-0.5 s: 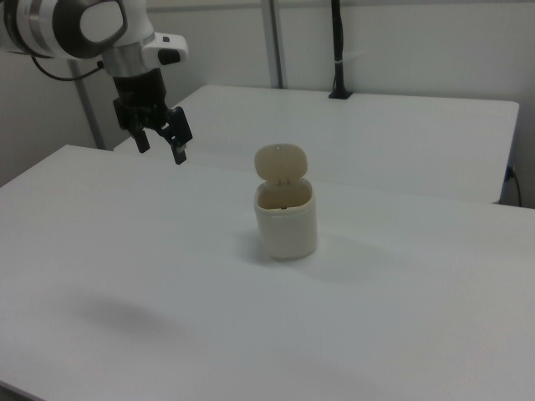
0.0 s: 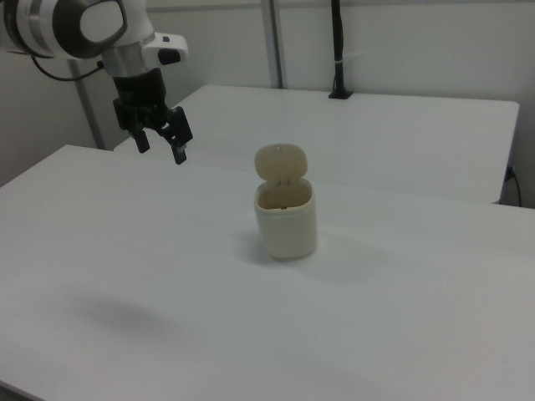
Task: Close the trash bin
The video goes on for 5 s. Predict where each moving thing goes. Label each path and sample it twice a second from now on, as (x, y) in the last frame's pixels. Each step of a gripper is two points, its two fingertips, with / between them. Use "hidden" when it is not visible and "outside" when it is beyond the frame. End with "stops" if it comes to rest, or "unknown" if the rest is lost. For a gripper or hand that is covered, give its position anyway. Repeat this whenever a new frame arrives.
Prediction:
cream trash bin lid: (281, 163) (281, 163) (281, 163) (281, 163) (281, 163) (281, 163) (281, 164) (281, 170) (281, 176) (282, 185) (283, 194)
gripper: (181, 161)/(148, 151) (184, 159)/(150, 150) (209, 147)/(186, 137) (243, 120)/(242, 120) (267, 118)/(266, 118) (289, 134)/(289, 134) (294, 140)/(294, 140) (294, 149)/(294, 149) (288, 170)/(288, 170) (287, 195)/(287, 195) (288, 202)/(287, 202)

